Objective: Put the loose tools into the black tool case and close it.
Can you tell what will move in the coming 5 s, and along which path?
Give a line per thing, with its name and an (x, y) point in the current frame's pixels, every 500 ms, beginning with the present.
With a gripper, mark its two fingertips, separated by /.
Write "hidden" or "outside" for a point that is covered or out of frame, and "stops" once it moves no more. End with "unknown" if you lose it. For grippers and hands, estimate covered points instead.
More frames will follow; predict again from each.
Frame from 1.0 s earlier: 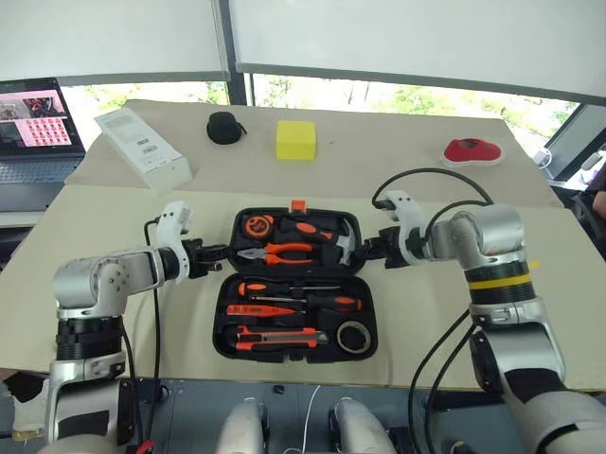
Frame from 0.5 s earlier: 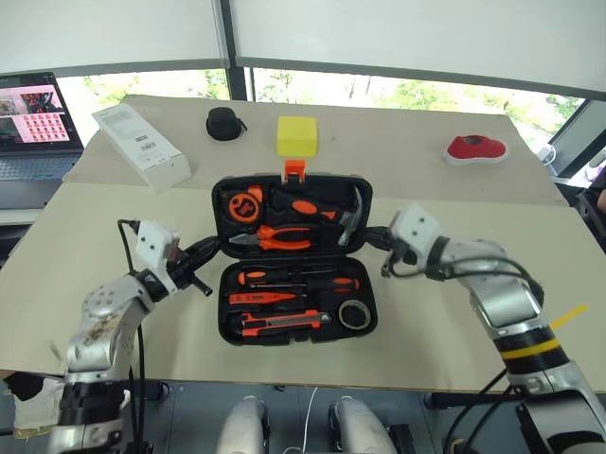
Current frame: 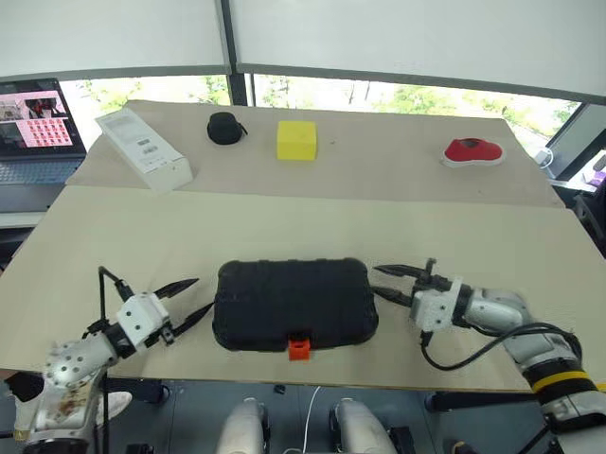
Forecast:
black tool case: (295, 305) (296, 304) (294, 299) (295, 278) (299, 274) (294, 275) (294, 275) stops
left gripper: (200, 279)/(214, 303) (192, 271)/(196, 279) (222, 276)/(222, 282) (229, 306)/(230, 309) (240, 253)/(241, 255) (294, 257)/(294, 260) stops
right gripper: (373, 268)/(370, 288) (392, 315)/(391, 320) (354, 333)/(354, 336) (347, 281)/(347, 284) (365, 307)/(365, 310) (343, 306)/(343, 309) (332, 306)/(332, 309) (330, 303)/(330, 305) (328, 292)/(328, 295) (334, 298)/(334, 301) (329, 296)/(329, 299)

